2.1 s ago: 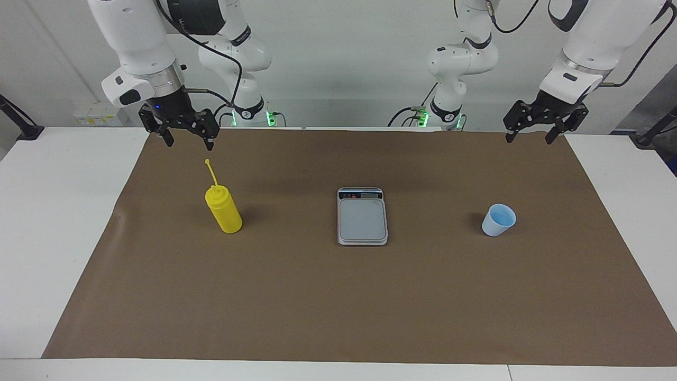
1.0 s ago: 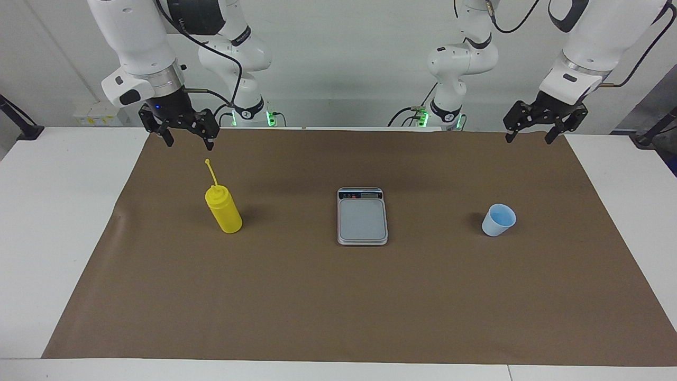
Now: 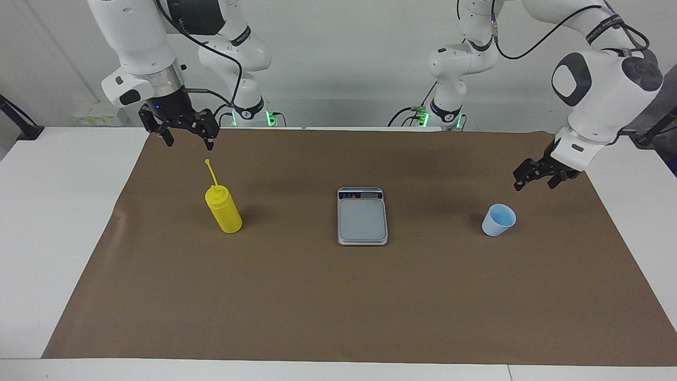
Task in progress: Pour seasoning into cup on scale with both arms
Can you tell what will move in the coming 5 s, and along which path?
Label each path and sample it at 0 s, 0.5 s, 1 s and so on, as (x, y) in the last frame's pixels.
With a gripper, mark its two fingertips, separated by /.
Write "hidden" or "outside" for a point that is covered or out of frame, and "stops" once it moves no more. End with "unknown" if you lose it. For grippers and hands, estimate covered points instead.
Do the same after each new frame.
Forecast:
light blue cup: (498, 220) (498, 220) (498, 220) (498, 220) (498, 220) (506, 217) (500, 217) (449, 213) (384, 198) (370, 202) (364, 204)
robot's left gripper: (520, 189)/(551, 187) (520, 210)/(548, 205) (510, 218)/(536, 212) (504, 222)/(529, 216) (502, 223)/(512, 220) (516, 218)/(517, 218) (501, 219)/(502, 219) (431, 209)/(432, 209) (393, 200)/(394, 200) (378, 203)/(379, 203) (372, 205)/(373, 205)

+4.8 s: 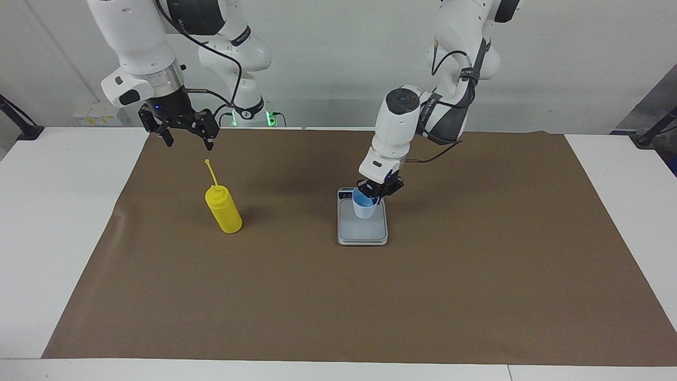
robot's left gripper: (375, 204)/(376, 204) (372, 207)/(373, 207) (372, 209)/(373, 208) (372, 209)/(373, 209) (367, 211)/(383, 209) (394, 214)/(424, 208) (438, 201)/(470, 197) (485, 178)/(520, 176) (514, 151)/(552, 151) (517, 139)/(556, 140) (517, 137)/(554, 139)
robot's right gripper: (172, 143)/(209, 147) (172, 143)/(209, 147) (172, 143)/(209, 147) (172, 143)/(209, 147) (172, 143)/(209, 147) (172, 143)/(209, 147) (175, 148)/(212, 150) (173, 159)/(209, 152) (166, 171)/(200, 158) (176, 189)/(204, 169) (187, 208)/(209, 185)

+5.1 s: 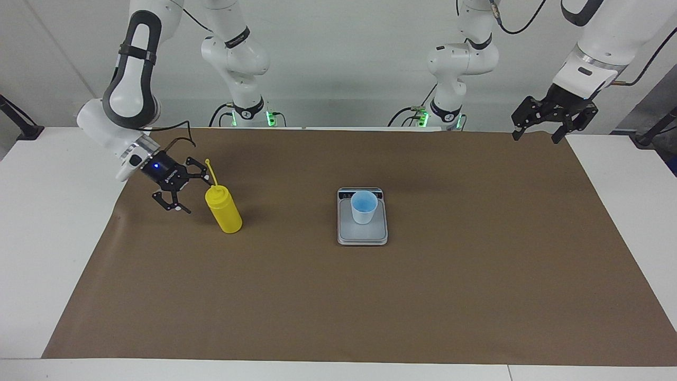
yellow squeeze bottle: (223, 207) (225, 208) (226, 208) (233, 208) (232, 210) (219, 212) (222, 203) (229, 194) (244, 185) (272, 191) (292, 205)
robot's right gripper: (191, 211)/(213, 188) (209, 221)/(229, 197) (219, 226)/(237, 202) (233, 228)/(249, 206) (236, 227)/(246, 213) (220, 228)/(230, 215) (224, 222)/(233, 209) (232, 201)/(241, 189) (248, 199)/(257, 188) (284, 219)/(289, 209) (303, 227)/(302, 217)

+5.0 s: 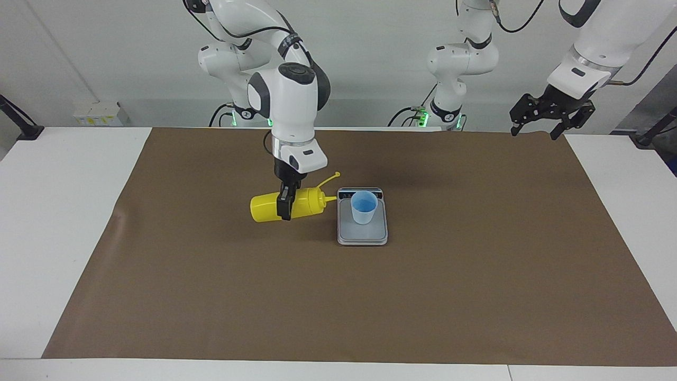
yellow squeeze bottle: (290, 204) (315, 216) (319, 218) (320, 218) (320, 218) (320, 219) (318, 220) (313, 217) (297, 204) (279, 204) (252, 209)
robot's right gripper: (301, 226)/(301, 216) (318, 232)/(312, 223) (320, 233)/(312, 224) (322, 233)/(314, 225) (324, 233)/(315, 225) (325, 233)/(316, 225) (324, 236)/(316, 228) (312, 230)/(309, 221) (296, 220)/(299, 209) (272, 221)/(279, 208) (249, 228)/(259, 216)

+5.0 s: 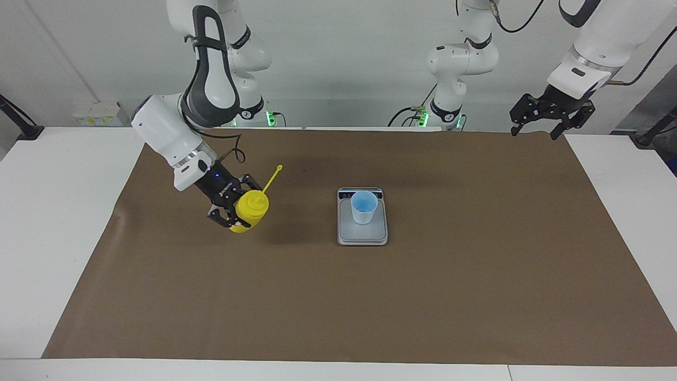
yellow squeeze bottle: (250, 210) (232, 217) (218, 221) stops
robot's right gripper: (247, 229)/(259, 217) (225, 237)/(239, 227) (213, 238)/(229, 230) (214, 236)/(228, 227) (218, 238)/(231, 229) (212, 240)/(233, 225) (209, 237)/(234, 218) (196, 226)/(219, 206) (162, 224)/(186, 203) (146, 211)/(172, 186) (176, 178)/(209, 160)

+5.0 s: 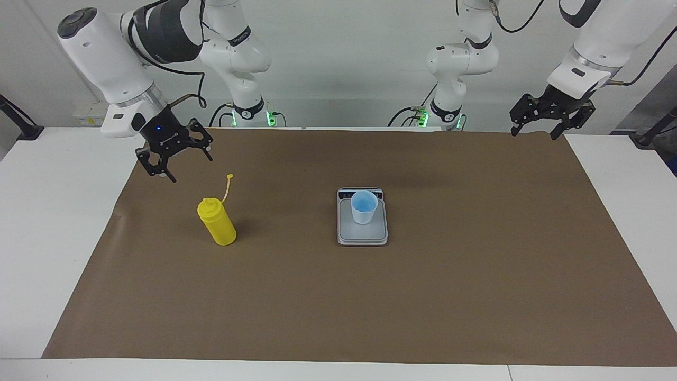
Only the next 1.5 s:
robot's right gripper: (174, 181)/(207, 161) (196, 156)/(233, 152) (188, 138)/(226, 142) (176, 138)/(212, 142)

